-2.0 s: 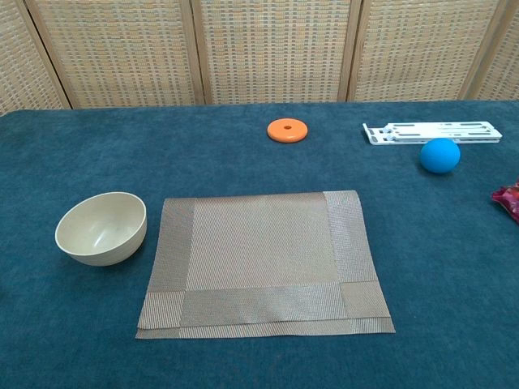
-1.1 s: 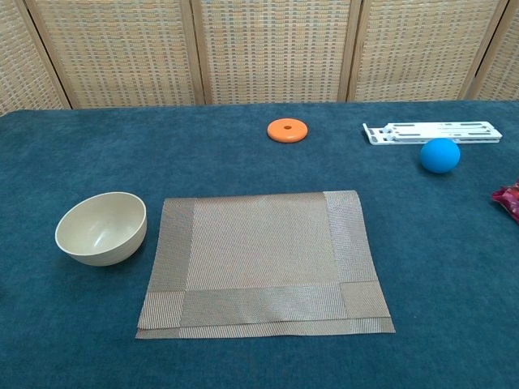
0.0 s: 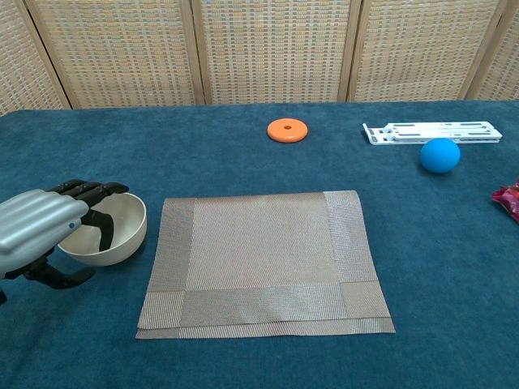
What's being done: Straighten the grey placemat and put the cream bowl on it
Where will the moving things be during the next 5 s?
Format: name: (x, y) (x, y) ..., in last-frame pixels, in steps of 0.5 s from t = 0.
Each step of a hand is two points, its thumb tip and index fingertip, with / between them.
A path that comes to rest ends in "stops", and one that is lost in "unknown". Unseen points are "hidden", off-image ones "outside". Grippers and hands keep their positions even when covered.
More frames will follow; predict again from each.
cream bowl: (101, 229) (97, 213) (28, 184) (2, 212) stops
left robot hand: (92, 271)/(104, 249) (61, 245)/(71, 232) (3, 209)/(5, 200) outside outside (36, 254)/(71, 197) (104, 299)/(140, 242) (135, 323)/(185, 241) (143, 328)/(197, 239) (146, 331)/(200, 245) (154, 322)/(205, 242)

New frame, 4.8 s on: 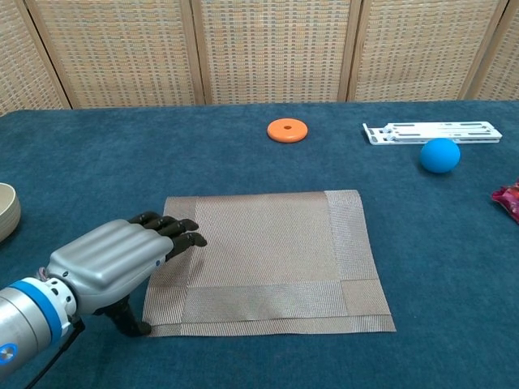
grey woven placemat: (266, 264) (272, 259) (272, 259) (264, 266) (251, 264) (242, 225) (234, 213) (236, 233) stops
left robot hand: (150, 328)/(205, 243) (161, 310)/(205, 241) (178, 290)/(206, 255) (168, 264)/(179, 249) (152, 194)/(152, 183) (155, 138)/(156, 104) (157, 140)/(168, 74) (124, 146)/(138, 71) outside outside outside
right robot hand: outside outside outside outside outside outside outside outside outside (508, 293)/(457, 177) (440, 297)/(399, 184)

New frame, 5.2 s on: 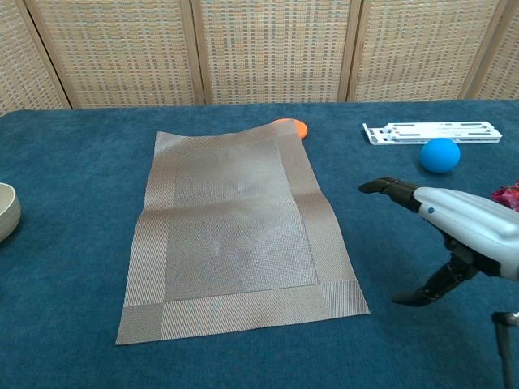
grey woven placemat: (236, 233) (236, 233) (236, 233) (236, 233) (235, 233) (231, 231) (229, 226) (231, 223) (253, 233) (336, 251) (375, 242)
right robot hand: (394, 299)/(360, 189) (376, 315)/(348, 209) (373, 323)/(347, 220) (363, 326)/(342, 226) (348, 316)/(328, 214) (330, 289)/(319, 206) (328, 268)/(331, 244) (335, 258)/(342, 249) (389, 250)/(394, 242) (489, 236)/(493, 227) (517, 193)/(517, 180)

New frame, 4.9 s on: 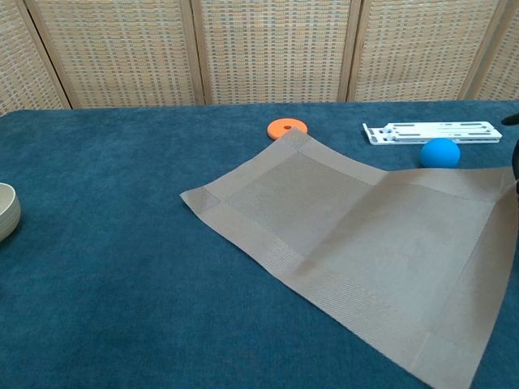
grey woven placemat: (377, 241) (367, 245) (367, 245) (367, 245) (367, 245) (368, 245) (369, 245) (370, 247) (361, 256) (343, 271) (334, 286)
left robot hand: outside (3, 190)/(32, 87) (75, 179)/(105, 111) (141, 182)/(167, 138) (175, 198)/(199, 161) (192, 197)/(214, 174) (203, 196)/(216, 186) (206, 195)/(214, 190) (187, 220)/(198, 215) (162, 269)/(175, 265) (158, 318)/(169, 318)

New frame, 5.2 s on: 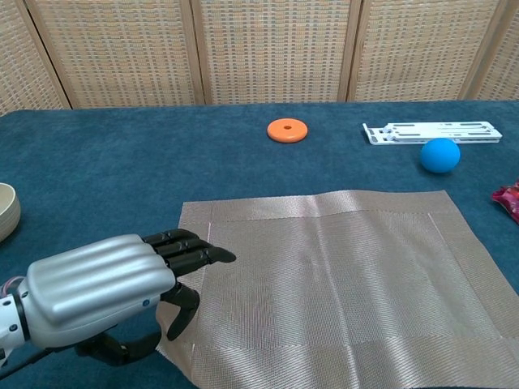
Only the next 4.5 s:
cream bowl: (0, 214) (0, 214) (0, 214) (0, 214) (0, 214) (2, 213) (12, 205) (79, 187) (227, 194) (325, 224)
left robot hand: (160, 336)/(171, 338) (114, 342)/(164, 286) (71, 330)/(159, 220) outside outside outside outside (54, 220)/(54, 210) (195, 228)/(198, 221) (288, 256)/(291, 249)

